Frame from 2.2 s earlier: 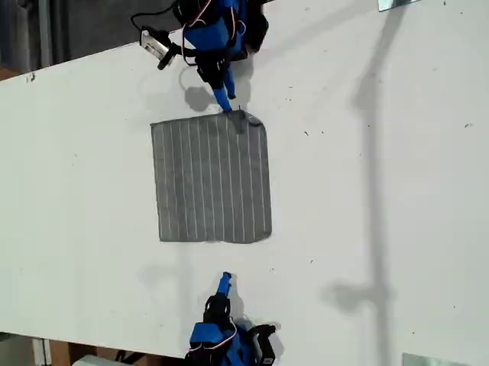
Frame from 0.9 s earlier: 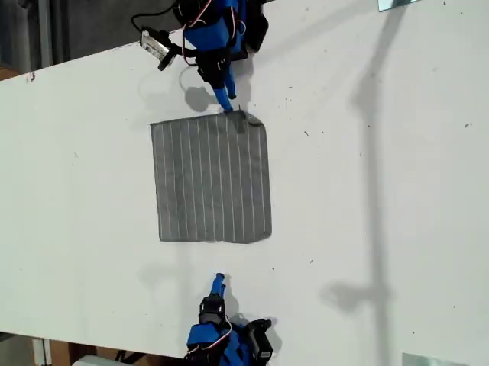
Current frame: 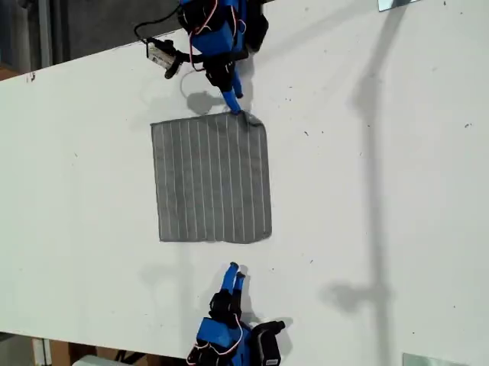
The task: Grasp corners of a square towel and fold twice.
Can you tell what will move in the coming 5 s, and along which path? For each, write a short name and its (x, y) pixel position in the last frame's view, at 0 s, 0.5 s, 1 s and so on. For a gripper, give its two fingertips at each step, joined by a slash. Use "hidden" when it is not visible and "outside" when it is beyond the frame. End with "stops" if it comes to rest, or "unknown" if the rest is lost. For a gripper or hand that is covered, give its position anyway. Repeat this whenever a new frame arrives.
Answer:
grey striped towel: (212, 178) (212, 178) (212, 178) (212, 178) (212, 178) (212, 178) (214, 176) (215, 176) (216, 175) (231, 175) (251, 174)
robot's left gripper: (241, 271)/(238, 265) (227, 278)/(227, 268) (252, 257)/(255, 244) (252, 253)/(256, 240) (255, 255)/(258, 242) (257, 255)/(259, 242) (259, 244)/(261, 231) (261, 231)/(265, 217) (265, 229)/(268, 218) (272, 231)/(272, 231) (301, 248)/(302, 248)
robot's right gripper: (237, 99)/(240, 86) (223, 104)/(222, 87) (252, 100)/(245, 79) (246, 113)/(241, 94) (244, 110)/(242, 90) (250, 114)/(250, 110) (254, 114)/(254, 114) (255, 115)/(255, 115) (258, 115)/(258, 115) (266, 107)/(266, 106) (298, 96)/(298, 96)

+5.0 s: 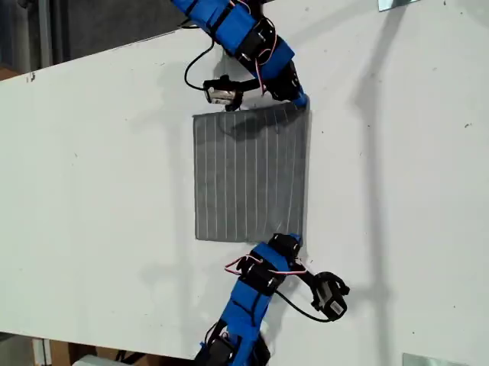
grey striped towel: (251, 174) (257, 172) (239, 173) (220, 174) (207, 181) (206, 183) (212, 181) (218, 179) (220, 180) (220, 182) (224, 160)
robot's left gripper: (301, 248)/(302, 248) (306, 245)/(306, 244) (244, 230)/(244, 230) (191, 234)/(191, 233) (178, 237)/(178, 237) (175, 239)/(175, 238) (205, 233)/(205, 233) (209, 243)/(214, 230) (182, 270)/(184, 252) (182, 284)/(183, 269) (189, 288)/(189, 276)
robot's right gripper: (298, 96)/(298, 96) (302, 97)/(302, 97) (238, 110)/(238, 109) (199, 102)/(199, 102) (192, 117)/(192, 117) (186, 118)/(187, 118) (208, 116)/(208, 116) (216, 111)/(217, 96) (210, 107)/(211, 86) (216, 114)/(215, 91) (224, 94)/(224, 93)

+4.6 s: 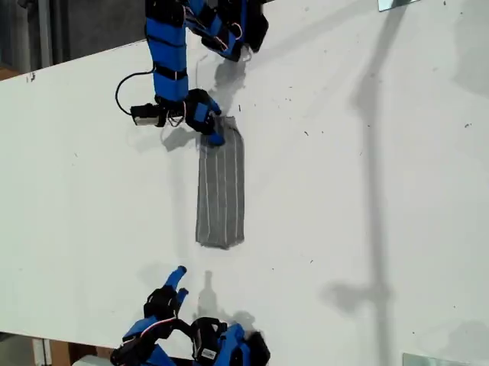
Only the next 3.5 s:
grey striped towel: (220, 182) (225, 154) (225, 148) (223, 153) (219, 171) (219, 175) stops
robot's left gripper: (183, 286)/(184, 271) (190, 287)/(190, 275) (211, 301)/(208, 292) (226, 289)/(221, 282) (229, 286)/(225, 279) (229, 285)/(225, 278) (230, 286)/(226, 278) (231, 281)/(227, 273)
robot's right gripper: (219, 118)/(217, 95) (226, 90)/(226, 89) (225, 96)/(225, 95) (203, 115)/(203, 115) (199, 176)/(199, 175) (202, 181)/(199, 163) (209, 128)/(212, 105) (233, 95)/(239, 74)

